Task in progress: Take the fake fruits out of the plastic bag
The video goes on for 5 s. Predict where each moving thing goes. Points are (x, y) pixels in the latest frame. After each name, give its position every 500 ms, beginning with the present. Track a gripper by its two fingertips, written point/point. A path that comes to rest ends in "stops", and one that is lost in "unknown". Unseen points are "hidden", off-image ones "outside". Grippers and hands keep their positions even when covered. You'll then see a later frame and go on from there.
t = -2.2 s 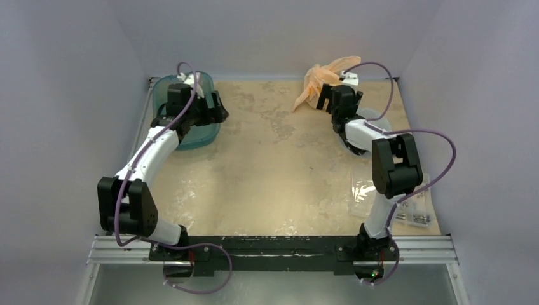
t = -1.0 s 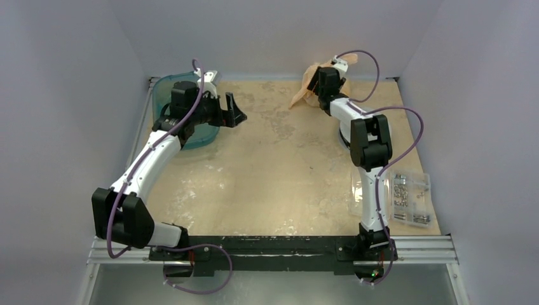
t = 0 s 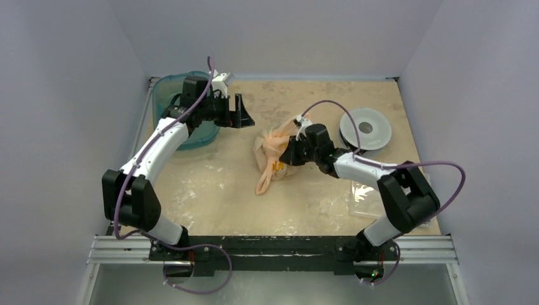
pale orange plastic bag: (278, 154) (277, 167) (277, 175) (278, 175) (279, 175) (283, 175) (282, 175) (273, 168) (272, 168) (273, 168) (268, 168)
robot's left gripper: (239, 121)/(254, 123) (238, 129)/(254, 135) (252, 174)/(259, 180) (252, 170)/(261, 176) (259, 173)/(262, 175) (261, 173)/(262, 173) (258, 168)/(259, 169) (247, 157)/(248, 157) (249, 157)/(250, 157) (251, 158)/(251, 159) (242, 152)/(242, 153)
robot's right gripper: (280, 159)/(281, 158) (282, 181)/(282, 181) (284, 185)/(285, 185) (284, 183)/(286, 182) (281, 177)/(291, 173) (262, 186)/(277, 177) (271, 175)/(272, 175) (291, 167)/(292, 167) (269, 171)/(282, 164) (261, 168)/(270, 163) (290, 163)/(291, 163)

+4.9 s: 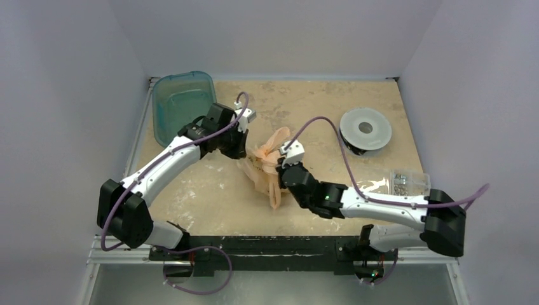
pale orange plastic bag: (268, 169) (268, 168) (270, 168) (271, 166) (273, 170) (272, 174) (270, 175) (271, 176) (273, 181) (278, 181) (282, 175)
robot's left gripper: (245, 155)/(246, 155) (243, 151)/(243, 151) (248, 154)/(248, 154) (244, 152)/(244, 152) (240, 147)/(257, 160) (249, 142)/(263, 159) (261, 155)/(262, 155) (260, 153)/(261, 153) (261, 156)/(261, 157) (260, 156)/(261, 156) (257, 148)/(258, 148)
robot's right gripper: (278, 165)/(279, 164) (284, 169)/(288, 167) (255, 165)/(271, 156) (292, 154)/(293, 154) (282, 165)/(283, 164) (280, 170)/(280, 170) (279, 167)/(280, 167) (295, 171)/(297, 171) (262, 177)/(282, 162) (282, 162)/(285, 160) (308, 166)/(309, 166)

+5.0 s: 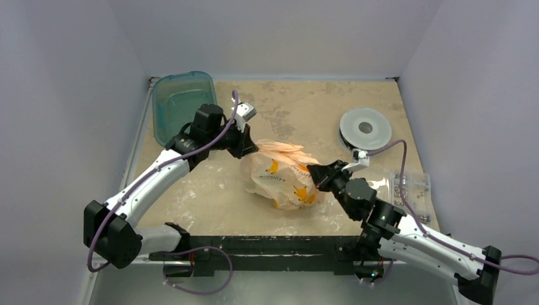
pale orange plastic bag: (282, 175) (282, 178) (281, 181) (285, 183) (286, 186) (284, 187) (282, 184) (286, 182) (292, 180) (296, 178) (295, 176)
robot's left gripper: (257, 148)/(258, 148) (257, 150)/(258, 151) (257, 155)/(258, 155) (244, 151)/(262, 170) (266, 140)/(281, 161) (275, 158)/(275, 159) (272, 156)/(273, 157) (244, 120)/(245, 120) (243, 103)/(244, 103) (215, 177)/(230, 173) (224, 181)/(239, 177)
robot's right gripper: (308, 166)/(309, 166) (292, 158)/(316, 153) (295, 162)/(300, 160) (292, 162)/(293, 162) (289, 165)/(290, 164) (287, 168)/(295, 164) (286, 167)/(294, 165) (320, 121)/(321, 121) (320, 124)/(321, 124) (296, 162)/(297, 161) (294, 159)/(295, 158)

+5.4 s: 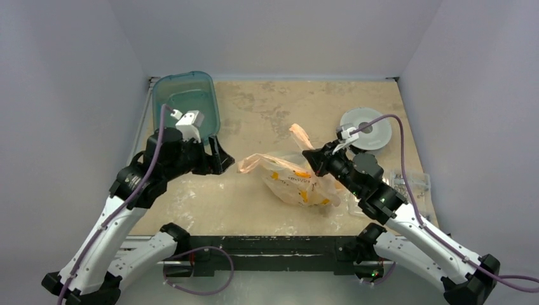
pale orange plastic bag: (295, 175) (295, 174) (296, 173) (295, 175) (289, 174) (288, 174) (287, 176) (290, 162) (300, 123) (293, 150) (291, 157)
round green fake fruit: hidden hidden hidden hidden hidden hidden hidden (281, 151) hidden hidden (280, 138)
robot's left gripper: (214, 158)/(234, 159) (237, 195)/(245, 181) (278, 166)/(284, 155) (279, 161)/(280, 160) (274, 148)/(274, 148) (267, 157)/(268, 157) (265, 162)/(265, 161) (260, 165)/(260, 165) (258, 136)/(258, 136) (255, 185)/(264, 179) (247, 177)/(264, 182)
robot's right gripper: (303, 151)/(304, 151) (303, 140)/(304, 140) (294, 146)/(295, 146) (291, 158)/(295, 156) (268, 206)/(268, 205) (267, 192)/(280, 175) (266, 175)/(283, 167) (315, 146)/(316, 146) (342, 75)/(343, 75) (298, 133)/(303, 131) (297, 139)/(320, 128)

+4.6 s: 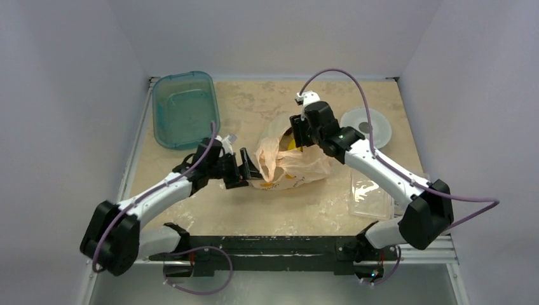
yellow fake banana: (295, 145) (295, 145) hidden hidden (307, 153) hidden hidden hidden hidden hidden hidden
robot's left gripper: (249, 183)/(263, 177) (248, 174)/(267, 182) (252, 168)/(268, 172) (254, 165)/(255, 165) (244, 149)/(244, 149) (248, 152)/(249, 152) (247, 156)/(248, 156) (243, 157)/(244, 157) (244, 159)/(245, 158) (245, 159)/(246, 159) (231, 170)/(247, 171)
robot's right gripper: (295, 136)/(309, 132) (289, 142)/(311, 127) (275, 156)/(288, 141) (272, 162)/(274, 160) (311, 194)/(312, 194) (300, 197)/(315, 194) (285, 168)/(286, 168) (305, 165)/(312, 165) (293, 160)/(304, 157) (294, 159)/(307, 156) (285, 165)/(305, 160)

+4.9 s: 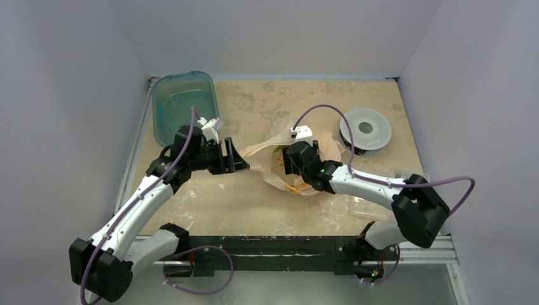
yellow fake banana: hidden (305, 161) (306, 163) (307, 164) (307, 165) (308, 166) (307, 166) (300, 170) (287, 182) (241, 151) (195, 107)
robot's left gripper: (236, 167)/(249, 166) (236, 170)/(251, 177) (280, 177)/(297, 186) (295, 176)/(302, 177) (296, 174)/(307, 172) (298, 164)/(313, 160) (301, 159)/(309, 158) (297, 158)/(304, 157) (279, 182)/(286, 184) (234, 159)/(242, 162) (188, 114)/(197, 114)
robot's right gripper: (288, 162)/(306, 158) (289, 167)/(314, 164) (318, 181)/(337, 183) (320, 178)/(321, 179) stops

